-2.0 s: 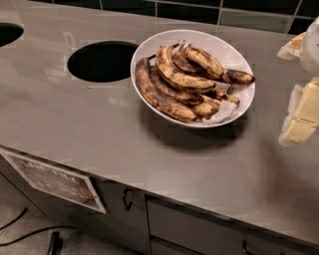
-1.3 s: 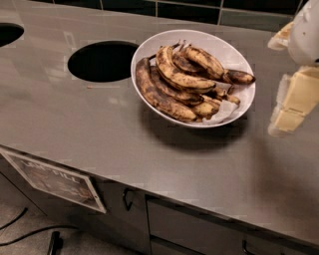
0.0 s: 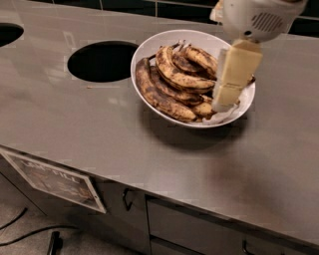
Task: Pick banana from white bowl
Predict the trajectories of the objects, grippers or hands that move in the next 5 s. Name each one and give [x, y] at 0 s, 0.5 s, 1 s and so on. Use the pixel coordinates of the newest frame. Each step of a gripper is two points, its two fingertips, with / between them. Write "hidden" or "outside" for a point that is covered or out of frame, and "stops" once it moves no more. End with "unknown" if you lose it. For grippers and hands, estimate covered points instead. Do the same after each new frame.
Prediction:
robot gripper: [219, 109]/[212, 18] [202, 106]/[195, 14] [198, 106]/[193, 13] [188, 104]/[185, 14] [180, 106]/[178, 22] [178, 108]/[179, 29] [175, 108]/[179, 34] [174, 109]/[180, 37] [173, 110]/[180, 39] [172, 109]/[180, 42] [170, 107]/[179, 45]

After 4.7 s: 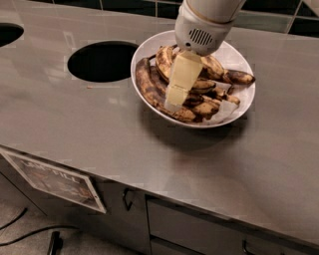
brown-spotted yellow banana: [180, 74] [180, 74] [180, 74] [180, 74] [180, 74] [180, 74] [180, 74] [180, 73] [178, 71] [177, 68] [179, 63]
robot gripper: [171, 109]/[180, 43] [169, 106]/[178, 46] [169, 105]/[177, 49] [170, 105]/[178, 52] [171, 102]/[178, 53] [171, 98]/[178, 55] [170, 96]/[177, 58] [170, 95]/[176, 62] [171, 91]/[176, 67] [173, 88]/[177, 69] [175, 84]/[179, 65]

